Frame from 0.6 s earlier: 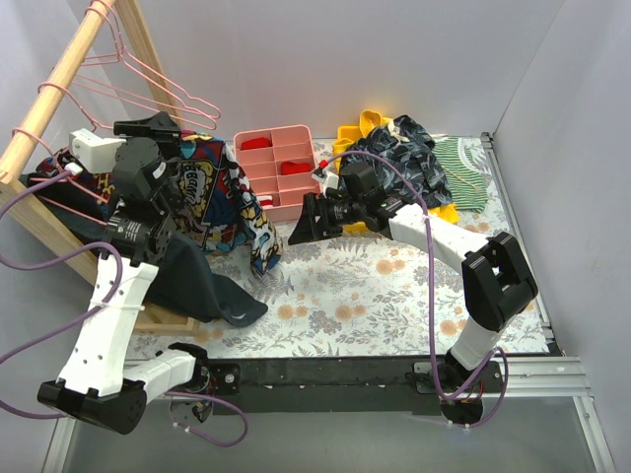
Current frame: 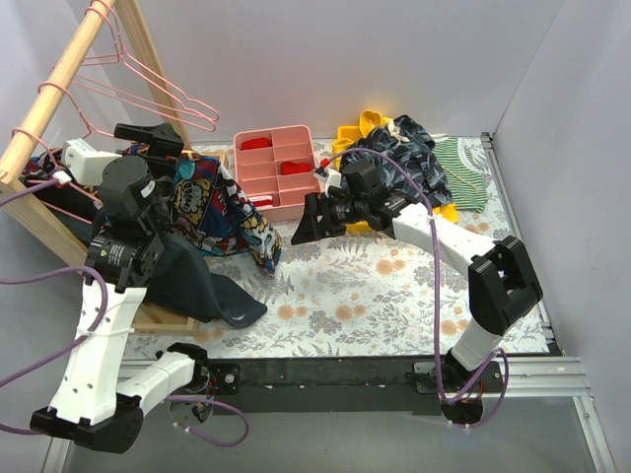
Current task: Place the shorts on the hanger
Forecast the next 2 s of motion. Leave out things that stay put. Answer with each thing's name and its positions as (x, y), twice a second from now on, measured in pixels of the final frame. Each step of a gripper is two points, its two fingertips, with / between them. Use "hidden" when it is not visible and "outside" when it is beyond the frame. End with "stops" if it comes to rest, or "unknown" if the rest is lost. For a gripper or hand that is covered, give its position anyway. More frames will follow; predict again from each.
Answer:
robot's left gripper: (151, 163)/(166, 124) (163, 177)/(190, 146) (178, 153)/(210, 132) (294, 168)/(335, 164) (315, 252)/(351, 255)
robot's right gripper: (291, 241)/(308, 238) (295, 233)/(312, 227) (304, 225)/(326, 217) (353, 220)/(382, 217) (392, 249)/(423, 253)

